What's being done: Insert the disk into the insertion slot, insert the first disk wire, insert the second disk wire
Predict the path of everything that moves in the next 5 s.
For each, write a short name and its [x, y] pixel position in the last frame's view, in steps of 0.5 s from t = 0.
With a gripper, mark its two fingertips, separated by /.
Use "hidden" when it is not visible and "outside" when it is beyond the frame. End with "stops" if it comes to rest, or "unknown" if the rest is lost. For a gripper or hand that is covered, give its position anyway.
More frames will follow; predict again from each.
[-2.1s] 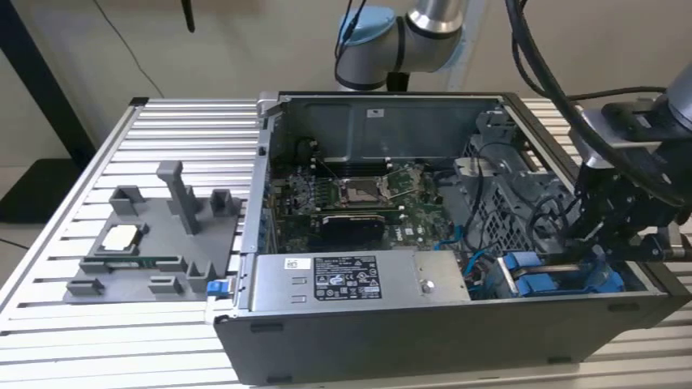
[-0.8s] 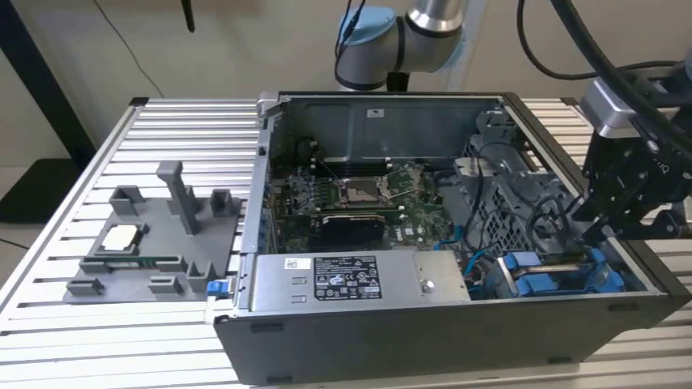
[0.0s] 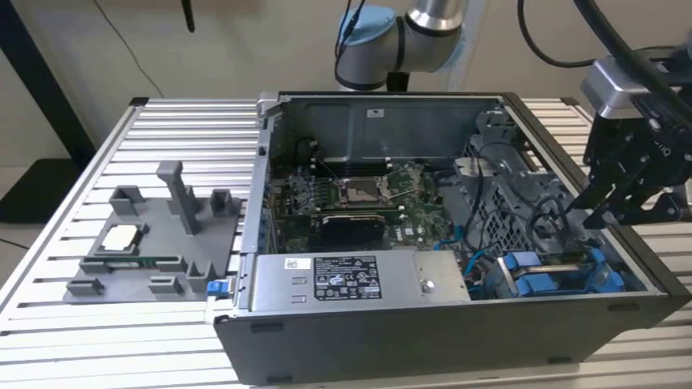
gripper: [583, 207]/[593, 225] [584, 203]/[594, 221] [587, 199]/[597, 217] [595, 198]/[604, 215] [603, 197]/[613, 214] [609, 197]/[620, 214] [608, 198]/[618, 215] [598, 198]/[607, 216] [595, 196]/[604, 213] [598, 193]/[603, 204] [603, 195]/[607, 204]

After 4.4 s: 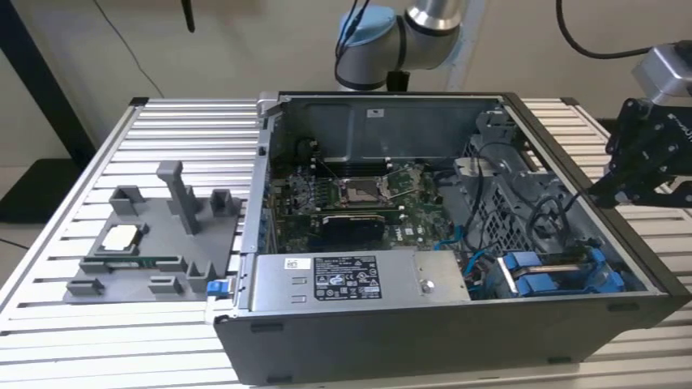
black disk wire: [568, 206] [567, 206] [567, 206] [567, 206] [567, 206] [566, 206] [564, 206] [556, 203] [548, 200] [544, 203] [540, 206]
gripper: [597, 193]/[602, 204] [603, 195]/[607, 204] [602, 196]/[606, 204] [601, 199]/[604, 206] [601, 204]/[603, 208] [598, 207]/[600, 211] [596, 205]/[599, 210] [586, 203]/[588, 208] [574, 199]/[576, 203] [557, 198]/[558, 202] [544, 199]/[545, 204]

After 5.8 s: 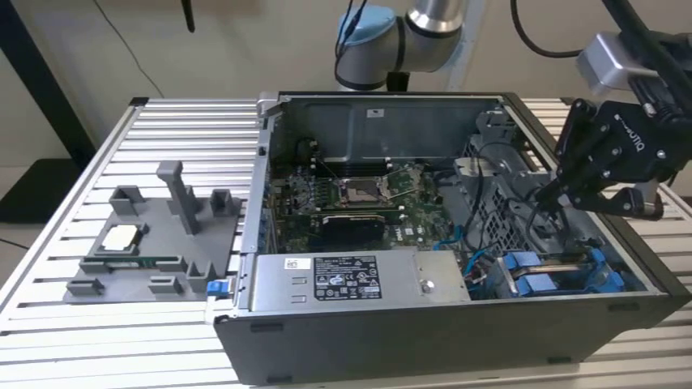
gripper: [544, 201]/[546, 206] [546, 205]/[548, 209] [548, 212]/[550, 217] [550, 217]/[552, 221] [549, 219]/[552, 223] [551, 221]/[553, 226] [554, 224]/[556, 228] [549, 228]/[551, 233] [551, 234]/[553, 239] [553, 239]/[555, 243] [555, 241]/[557, 246]

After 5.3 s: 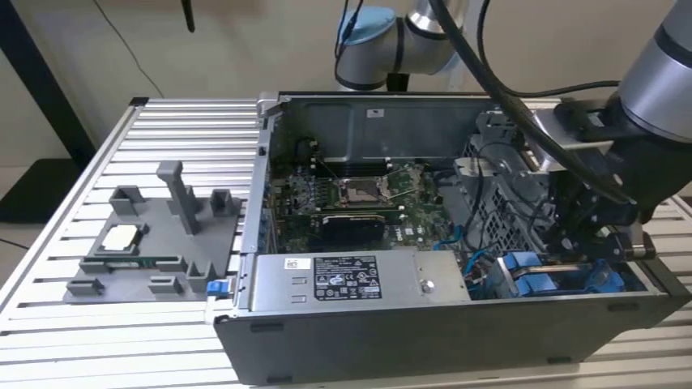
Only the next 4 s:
gripper: [554, 243]/[556, 248] [553, 245]/[555, 250] [552, 246]/[554, 251] [552, 247]/[554, 252] [552, 248]/[554, 252] [550, 251]/[552, 255] [549, 250]/[552, 258] [556, 237]/[562, 248] [570, 217]/[576, 229]

